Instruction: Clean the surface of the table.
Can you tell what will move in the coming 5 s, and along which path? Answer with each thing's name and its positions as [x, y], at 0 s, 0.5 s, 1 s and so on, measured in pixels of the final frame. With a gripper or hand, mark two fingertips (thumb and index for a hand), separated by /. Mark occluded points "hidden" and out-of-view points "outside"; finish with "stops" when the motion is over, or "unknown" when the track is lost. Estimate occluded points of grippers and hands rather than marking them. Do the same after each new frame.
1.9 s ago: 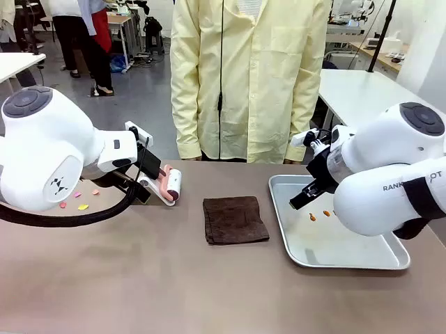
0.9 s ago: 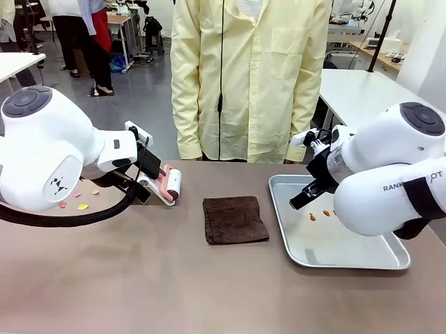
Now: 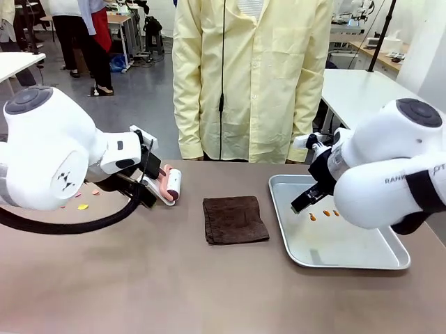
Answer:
robot's left gripper: [150, 205]/[126, 190] [152, 199]/[127, 202] [68, 111]/[56, 140] outside outside outside [29, 94]/[13, 123] [98, 123]/[73, 140] [126, 135]/[102, 151] [126, 135]/[102, 152] [133, 136]/[111, 154]
robot's right gripper: [316, 194]/[293, 208] [329, 205]/[303, 194] [412, 164]/[403, 129] outside outside outside [429, 170]/[421, 137] [320, 190]/[296, 168] [274, 211]/[245, 198] [273, 212]/[245, 198] [267, 210]/[240, 201]

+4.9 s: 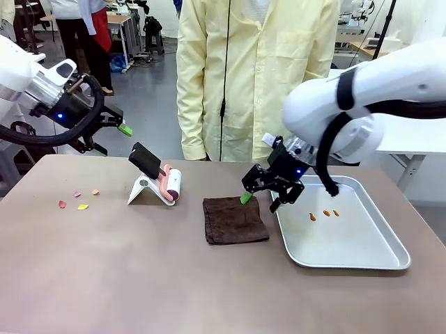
pink lint roller with black handle: [158, 174] [158, 174] [158, 174] [158, 174] [159, 173] [160, 172] [161, 171] [161, 165] [150, 146] [91, 122] [25, 137]
brown cloth: [234, 221] [234, 221] [234, 221] [234, 221] [234, 221] [235, 221] [235, 221] [233, 220] [241, 199] [281, 160] [370, 147]
robot's left gripper: [131, 136]/[108, 154] [142, 134]/[122, 155] [145, 138]/[126, 158] [148, 139]/[128, 159] [152, 144]/[133, 163] [152, 151]/[139, 164] [149, 155]/[144, 160] [149, 154]/[144, 159] [141, 133]/[137, 139] [75, 107]/[76, 116] outside
robot's right gripper: [271, 212]/[243, 202] [257, 211]/[229, 203] [264, 211]/[235, 207] [265, 213]/[236, 210] [265, 212]/[236, 209] [260, 215]/[240, 214] [252, 215]/[245, 214] [248, 214]/[246, 214] [237, 187]/[236, 186] [278, 126]/[278, 123] [391, 116]/[393, 113]

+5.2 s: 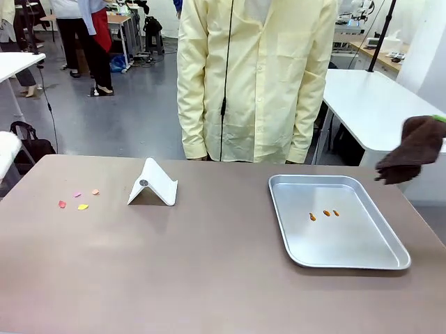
brown cloth: [414, 150] [419, 156] [422, 158] [422, 158] [422, 158] [422, 158] [422, 158] [405, 166] [378, 189] [354, 208] [346, 214]
hand on the right: [286, 168]/[291, 177] [286, 168]/[290, 177] [286, 168]/[290, 177] [289, 160]/[297, 171] [293, 146]/[308, 161] [297, 136]/[316, 154] [298, 135]/[319, 153] [297, 136]/[318, 154] [296, 137]/[316, 155] [295, 138]/[314, 156] [292, 138]/[311, 157]
robot's right gripper: [428, 120]/[429, 117] [444, 131]/outside [445, 132]/outside [445, 132]/outside [445, 132]/outside [445, 132]/outside [445, 132]/outside [427, 138]/[429, 135] [373, 176]/[373, 174] [357, 189]/[356, 187] [341, 204]/[340, 203]

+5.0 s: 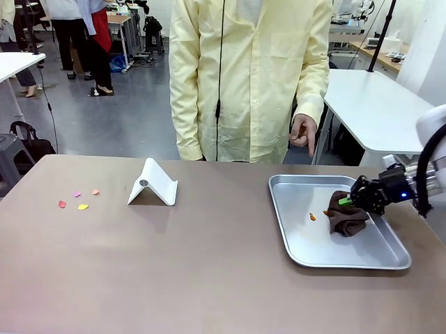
brown cloth: [346, 214] [336, 214] [322, 217] [317, 220] [329, 213] [350, 197] [371, 182] [409, 171] [415, 177] stops
hand on the right: [292, 138]/[311, 157] [282, 148]/[294, 157] [272, 164]/[277, 172] [273, 166]/[277, 174] outside outside outside outside outside outside outside
robot's right gripper: [341, 204]/[340, 203] [329, 207]/[328, 206] [311, 210]/[310, 209] [301, 215]/[300, 214] [320, 211]/[318, 210] [349, 199]/[348, 198] [366, 162]/[367, 160] [427, 147]/[428, 144] stops

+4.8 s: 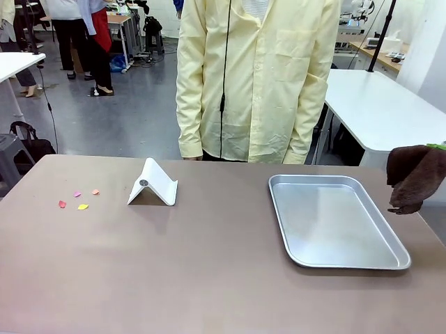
pink lint roller with black handle: hidden hidden hidden hidden hidden [27, 199] [35, 199] [50, 195] [76, 188] [71, 170] [46, 173]
magenta paper scrap: [77, 194] [77, 194] [77, 194] [77, 194] [77, 194] [77, 194] [77, 194] hidden [100, 176] [97, 157] [66, 156]
yellow paper scrap: [83, 207] [83, 207] [83, 207] [83, 207] [83, 207] [83, 207] [83, 207] [86, 204] [100, 192] [97, 174] hidden
robot's left gripper: outside outside outside outside outside outside [5, 194]/[3, 201] [24, 190]/[21, 197] [54, 183]/[51, 189] [59, 176]/[57, 182] [5, 145]/[8, 153]

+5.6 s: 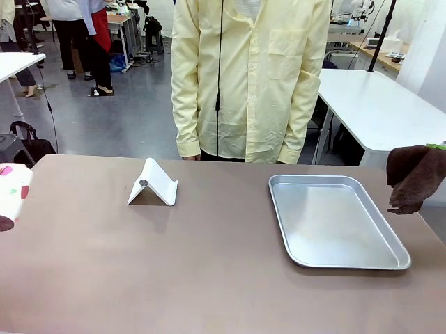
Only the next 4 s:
pink lint roller with black handle: [8, 196] [14, 198] [14, 198] [14, 198] [32, 172] [92, 146] [135, 157] [158, 165] [162, 168]
brown cloth: [415, 178] [415, 178] [415, 178] [415, 178] [367, 172] [265, 171] [241, 199] [235, 212] [238, 214]
red paper scrap: [24, 192] [31, 195] [31, 195] [31, 195] [65, 169] [138, 150] hidden hidden hidden
magenta paper scrap: [6, 170] [15, 173] [15, 173] [15, 173] [48, 148] [131, 134] [161, 153] [178, 165] [181, 168]
yellow paper scrap: hidden hidden hidden hidden [32, 178] [122, 157] [156, 170] [175, 179] [178, 181]
peach paper scrap: [16, 220] [22, 223] [22, 223] [22, 223] [39, 200] hidden hidden hidden hidden
robot's left gripper: outside outside outside outside outside [64, 127]/[64, 136] [127, 128]/[121, 134] [151, 150]/[145, 154] [153, 149]/[147, 153]
robot's right gripper: [429, 150]/[430, 148] [429, 150]/[429, 148] [429, 150]/[429, 148] [429, 150]/[429, 148] [387, 146]/[387, 143] [268, 142]/[268, 140] [230, 189]/[230, 187] [240, 191]/[239, 189] [243, 195]/[242, 193]

